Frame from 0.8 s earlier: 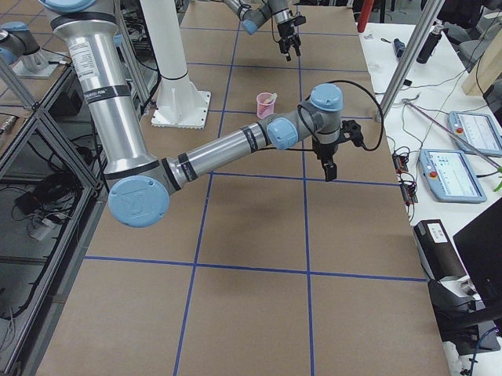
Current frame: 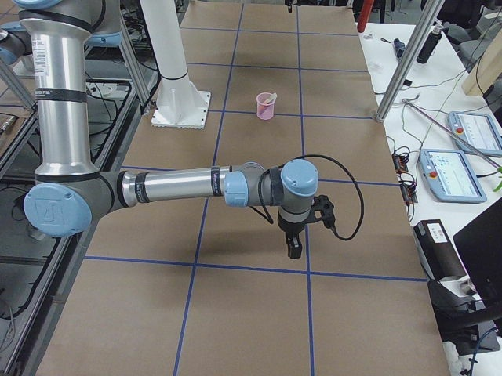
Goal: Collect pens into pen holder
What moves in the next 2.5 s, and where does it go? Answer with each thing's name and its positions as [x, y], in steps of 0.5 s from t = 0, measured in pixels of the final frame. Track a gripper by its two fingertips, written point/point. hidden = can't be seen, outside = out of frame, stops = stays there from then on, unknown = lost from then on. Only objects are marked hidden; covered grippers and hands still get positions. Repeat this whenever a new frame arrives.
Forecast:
robot's left gripper: [299, 10]/[291, 16] outside outside stops
robot's right gripper: [286, 227]/[292, 253] [273, 240]/[277, 268] [271, 244]/[275, 273] [272, 245]/[276, 273] [266, 250]/[269, 278] [267, 248]/[270, 277]

